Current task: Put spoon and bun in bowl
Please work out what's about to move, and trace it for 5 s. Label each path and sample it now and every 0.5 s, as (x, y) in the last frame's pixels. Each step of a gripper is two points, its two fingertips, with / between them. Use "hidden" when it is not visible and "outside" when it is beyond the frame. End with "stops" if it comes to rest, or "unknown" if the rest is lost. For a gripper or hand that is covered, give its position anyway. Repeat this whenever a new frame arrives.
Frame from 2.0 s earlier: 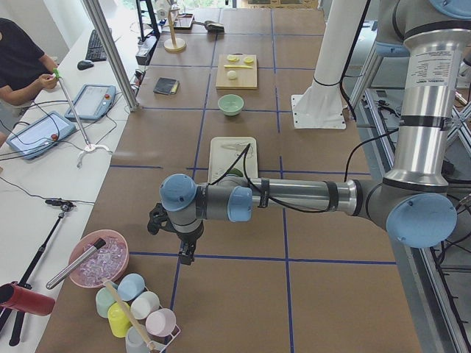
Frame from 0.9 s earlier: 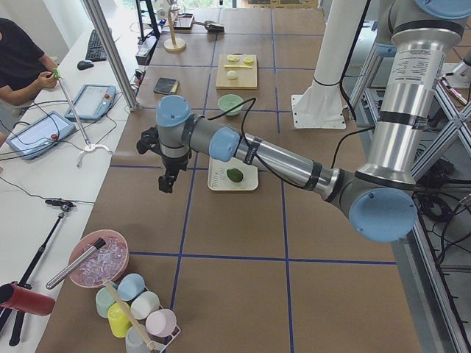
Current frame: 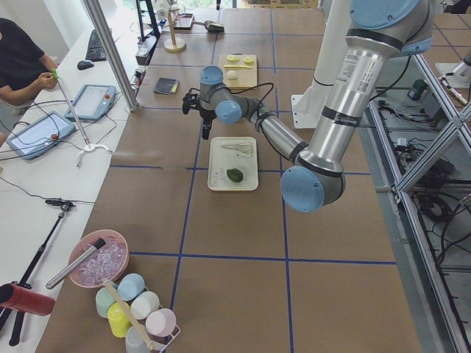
white spoon: (235, 147) (235, 147) (235, 147) (235, 147) (235, 147) (236, 147) (236, 143) (233, 135) (226, 121) (224, 106) (223, 103)
robot's left gripper: (206, 139)/(210, 124) (221, 143)/(223, 129) (225, 149)/(227, 135) (227, 149)/(229, 138) (230, 151)/(231, 140) (230, 151)/(232, 141) (231, 147)/(231, 144) (229, 138)/(230, 136) (219, 122)/(219, 120) (218, 107)/(217, 104) (218, 104)/(218, 102)
robot's right gripper: (220, 12)/(220, 7) (220, 21)/(222, 17) (223, 27)/(225, 23) (226, 33)/(227, 29) (227, 39)/(229, 34) (229, 41)/(230, 36) (229, 41)/(230, 36) (230, 48)/(231, 43) (236, 68)/(236, 61) (233, 79)/(234, 70) (233, 80)/(233, 71)

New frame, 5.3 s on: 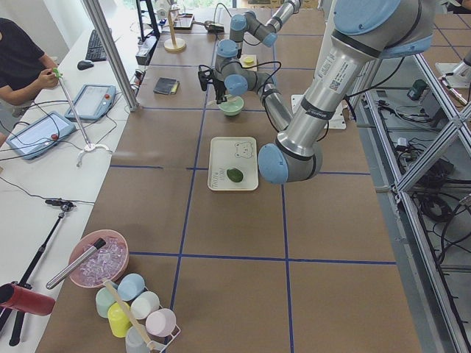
robot's left gripper: (219, 104)/(218, 101) (219, 100)/(218, 97) (218, 101)/(217, 98) (217, 107)/(213, 92) (207, 116)/(206, 102) (187, 131)/(191, 117) (163, 151)/(172, 138) (154, 177)/(167, 161) (154, 211)/(169, 193) (171, 249)/(184, 224) (193, 268)/(201, 241)
robot's right gripper: (233, 79)/(233, 74) (231, 74)/(231, 72) (227, 69)/(228, 68) (225, 70)/(225, 69) (226, 79)/(226, 78) (228, 95)/(228, 94) (229, 99)/(229, 96) (230, 99)/(229, 91) (227, 88)/(227, 81) (223, 63)/(223, 54) (220, 34)/(219, 27)

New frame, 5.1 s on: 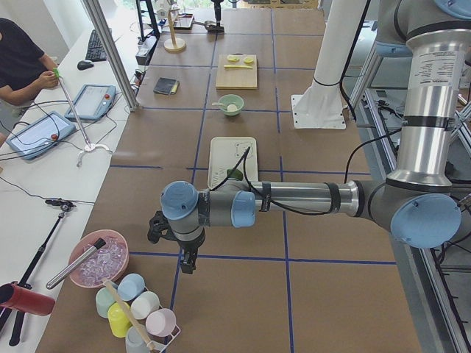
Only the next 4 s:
robot's right gripper: (220, 27)/(218, 20) (222, 9)/(220, 2) (230, 1)/outside stops

